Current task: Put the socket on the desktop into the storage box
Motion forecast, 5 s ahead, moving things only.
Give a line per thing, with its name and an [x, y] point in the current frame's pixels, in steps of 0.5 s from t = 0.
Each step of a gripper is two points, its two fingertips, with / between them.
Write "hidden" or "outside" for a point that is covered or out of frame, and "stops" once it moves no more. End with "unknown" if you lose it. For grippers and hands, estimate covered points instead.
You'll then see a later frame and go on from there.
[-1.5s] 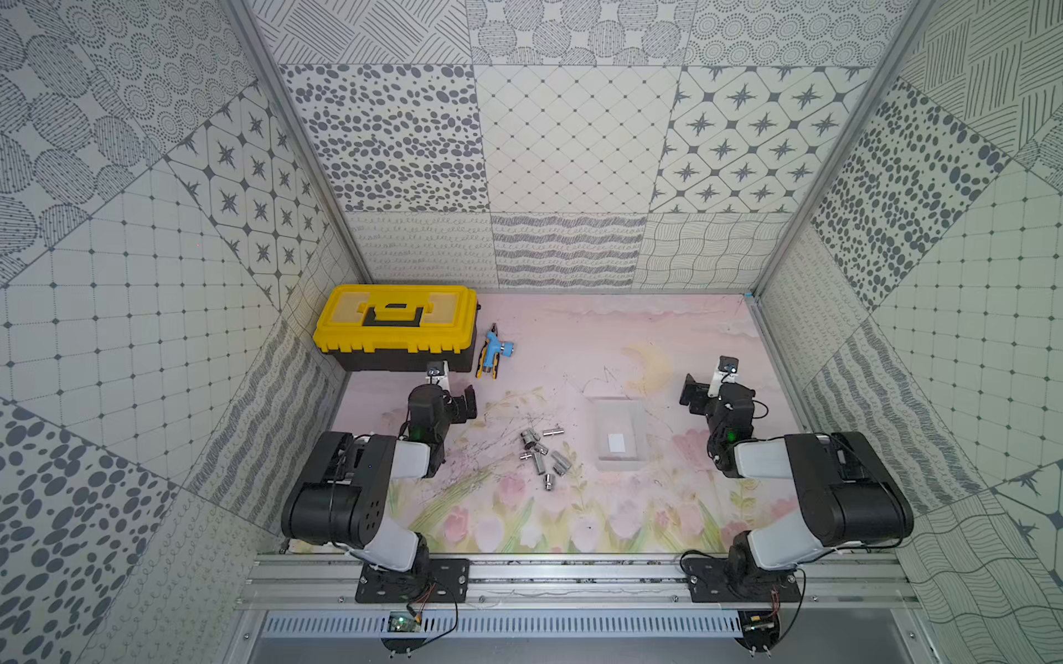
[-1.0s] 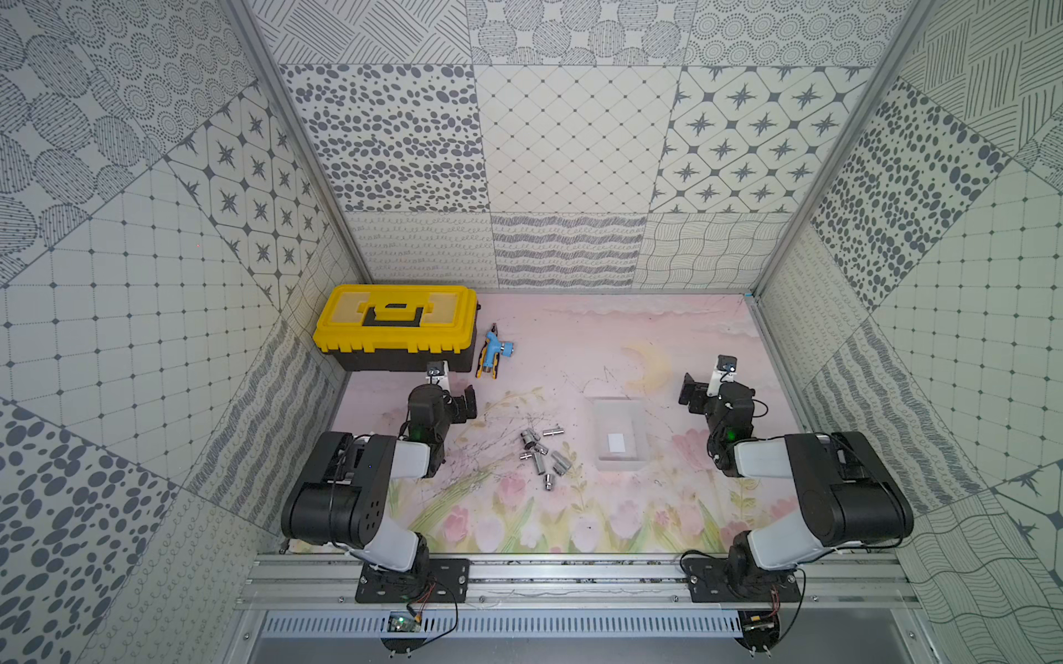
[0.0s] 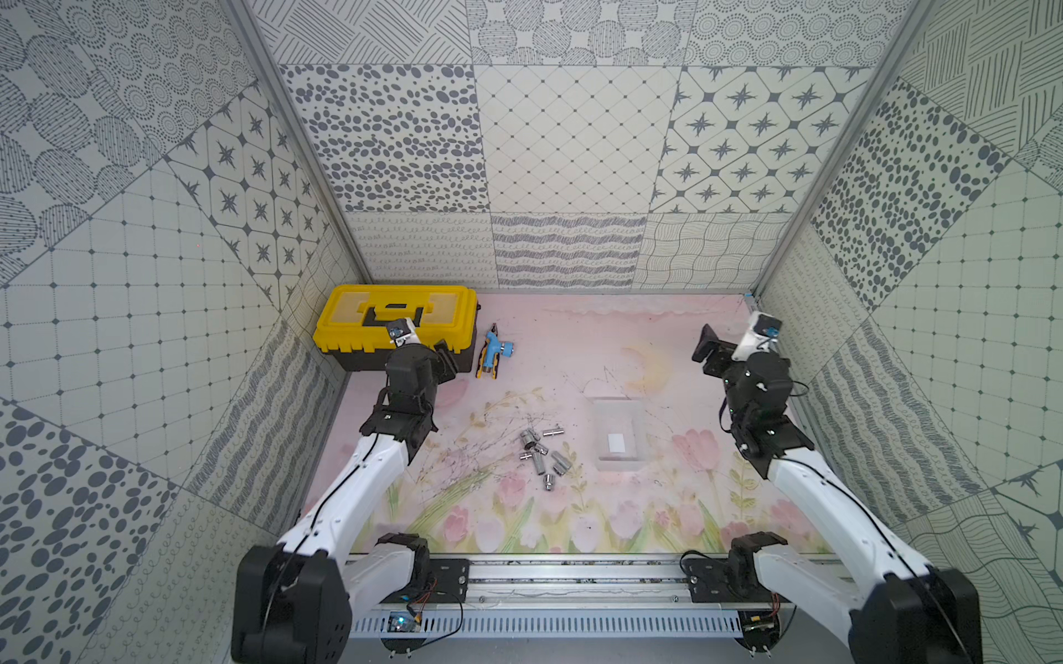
robot's left gripper: [416, 352]/[442, 343] [482, 433]/[503, 430] [481, 446]/[504, 442] [471, 462]/[493, 456] [471, 468]/[493, 461] [472, 474]/[494, 467] [475, 473]/[497, 467] [480, 473]/[502, 467] [492, 469]/[513, 462] [507, 464]/[527, 458] [530, 458]/[548, 451]
robot's right gripper: [706, 329]/[750, 340] [705, 369]/[739, 391] [565, 457]/[588, 451] [537, 486]/[555, 483] [541, 489]/[559, 487] [542, 488]/[559, 487] [543, 485]/[556, 484] [544, 486]/[555, 484] [551, 481]/[563, 478] [571, 466]/[582, 463] [630, 443]/[641, 445]

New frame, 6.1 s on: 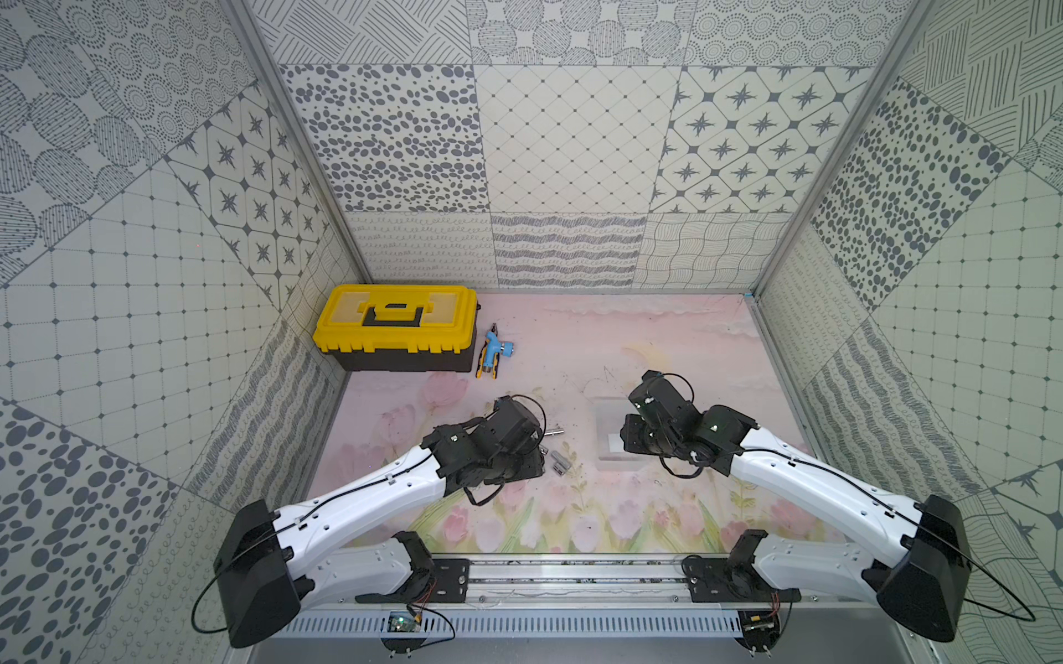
robot's left gripper: [522, 463]/[543, 458] [512, 453]/[534, 450] [518, 451]/[539, 449] [517, 448]/[538, 445] [513, 452]/[534, 449] [507, 452]/[527, 447] [500, 453]/[519, 446] stops
robot's right gripper: [622, 432]/[633, 434] [623, 428]/[634, 430] [626, 424]/[637, 427] [625, 426]/[636, 428] [614, 426]/[639, 429] [584, 438]/[623, 431] [570, 445]/[600, 439] [561, 441]/[581, 438] [549, 438]/[568, 434] [549, 428]/[571, 422] [551, 435]/[572, 423]

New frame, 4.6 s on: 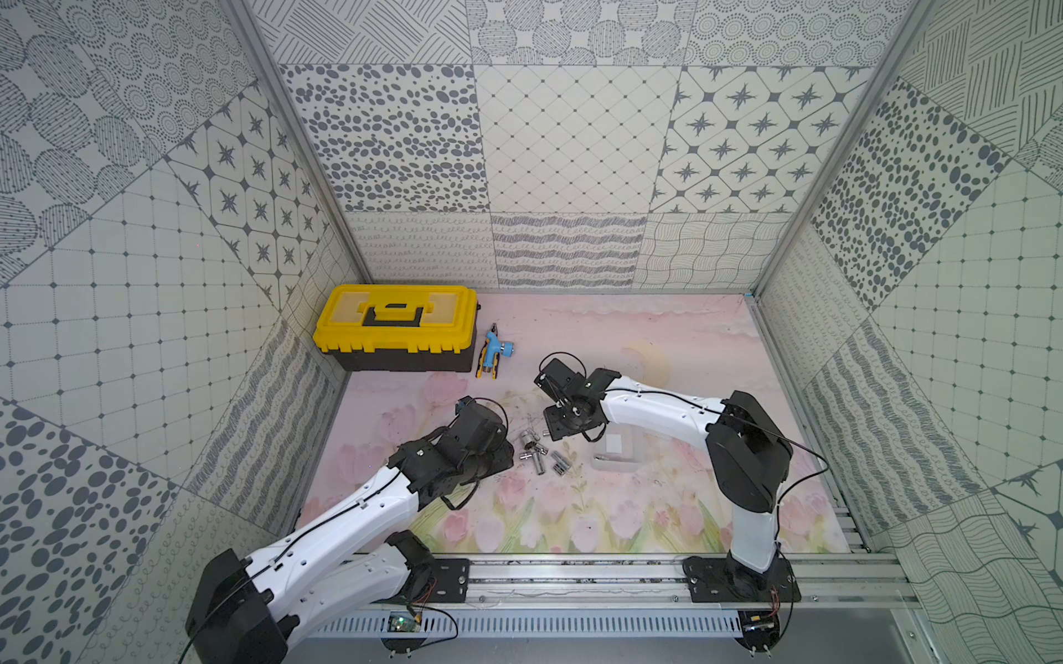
robot's left gripper: [494, 454]/[512, 447] [494, 456]/[512, 449] [495, 457]/[513, 449] [499, 457]/[516, 450] [509, 443]/[525, 436] [533, 432]/[551, 423] [551, 430]/[559, 425] [557, 434]/[559, 433] [559, 432]/[562, 430] stops
robot's right gripper: [551, 429]/[573, 422] [551, 435]/[572, 423] [553, 433]/[567, 424] [554, 433]/[560, 430] [565, 429]/[571, 426] [565, 431]/[571, 428] [556, 445]/[561, 442] [556, 446]/[561, 442] [558, 448]/[576, 438] [567, 445]/[574, 441] [567, 446]/[570, 444]

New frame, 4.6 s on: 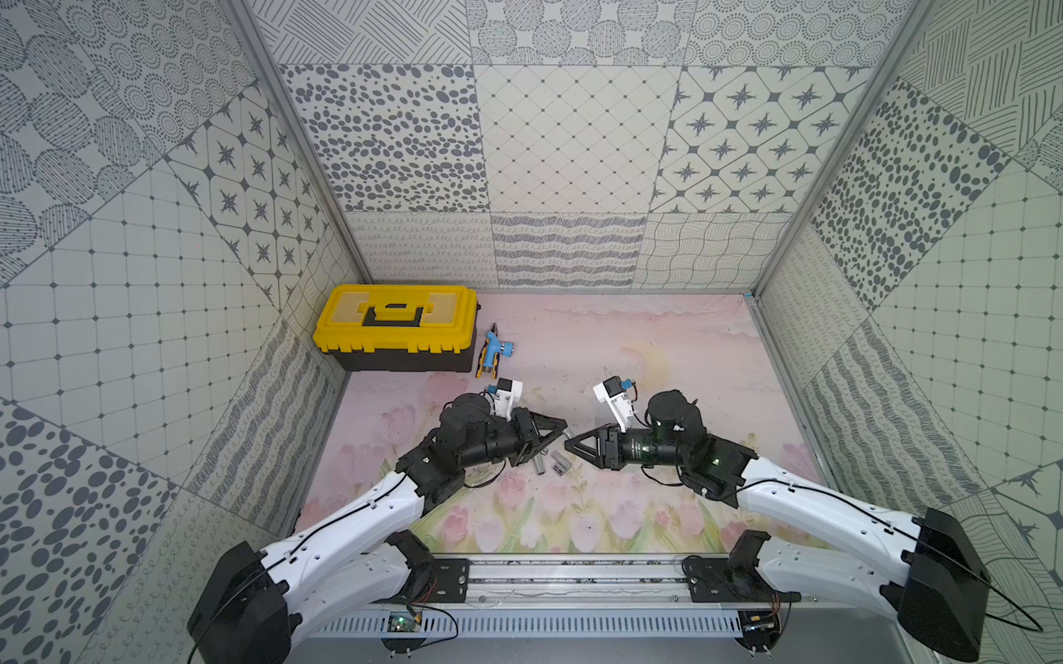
long slim silver socket: [566, 437] [568, 437] [571, 440] [570, 439] [584, 422] [606, 426] [610, 455] hidden hidden hidden hidden
robot's left gripper: [562, 427]/[564, 425] [563, 428]/[565, 424] [563, 435]/[571, 425] [569, 432]/[571, 429] [569, 407]/[573, 405] [610, 412]/[616, 412] [600, 414]/[620, 414] [534, 442]/[554, 440] [495, 463]/[515, 456] stops
robot's right gripper: [565, 446]/[572, 443] [568, 446]/[571, 445] [572, 452]/[575, 451] [572, 452]/[581, 448] [649, 435]/[672, 441] [657, 444]/[680, 450] [646, 446]/[669, 449] [602, 453]/[627, 450] [560, 462]/[576, 456] stops

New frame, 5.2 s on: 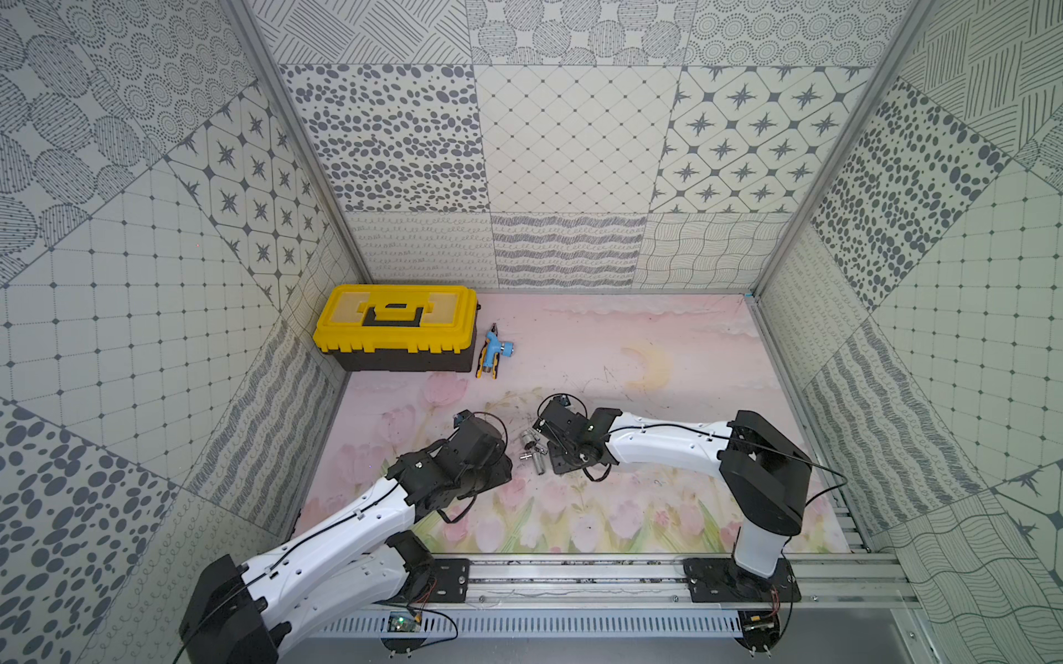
robot's left gripper: [492, 469]/[511, 461] [496, 467]/[515, 459] [496, 468]/[515, 460] [496, 469]/[515, 461] [497, 470]/[516, 462] [497, 470]/[516, 462] [507, 452]/[528, 443] [539, 445]/[557, 437] [561, 452]/[573, 444] [566, 457]/[575, 451] [568, 458]/[573, 455]
robot's right gripper: [558, 458]/[573, 454] [557, 459]/[572, 455] [551, 472]/[565, 466] [550, 475]/[563, 470] [550, 476]/[562, 471] [550, 477]/[559, 473] [546, 477]/[555, 472] [571, 462]/[578, 458] stops

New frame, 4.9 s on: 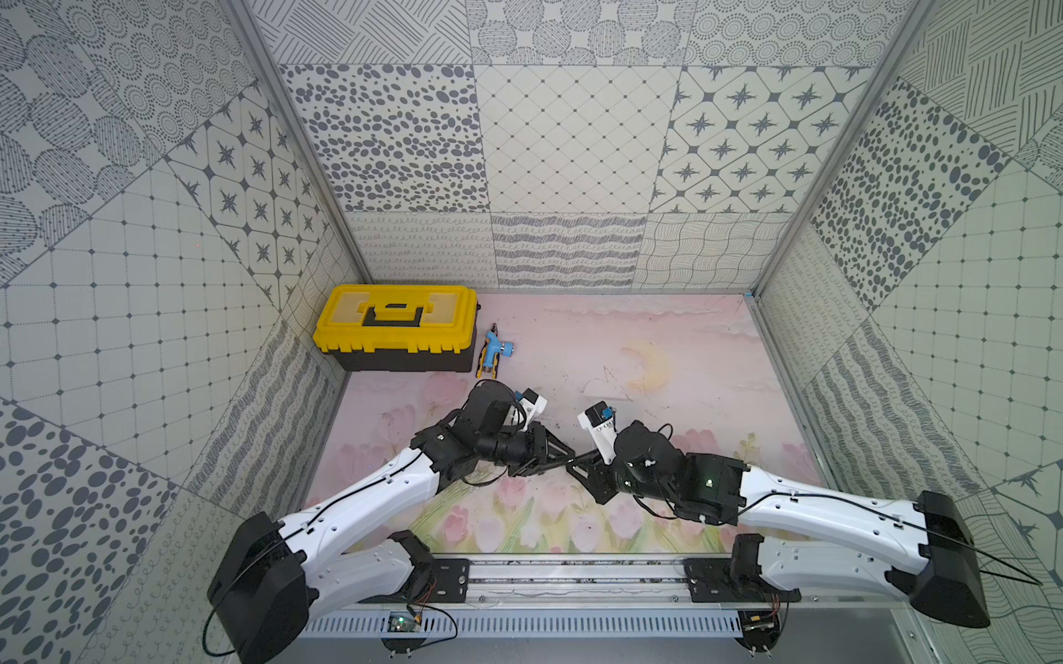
silver socket: [568, 460] [570, 455] [556, 442] [568, 428] hidden hidden [628, 437] hidden hidden hidden hidden
robot's left gripper: [568, 457]/[573, 455] [566, 454]/[570, 451] [552, 435]/[557, 432] [572, 417]/[579, 415] [622, 413]/[630, 413] [633, 414]/[641, 415] [621, 411]/[642, 415] [588, 403]/[612, 407] [484, 458]/[507, 454] stops
robot's right gripper: [567, 466]/[574, 461] [563, 463]/[584, 450] [640, 426]/[666, 431] [674, 439]/[685, 443] [680, 444]/[689, 447] [684, 445]/[693, 448] [676, 446]/[690, 450] [628, 444]/[645, 443] [560, 449]/[575, 444] [556, 456]/[575, 450] [556, 464]/[571, 459]

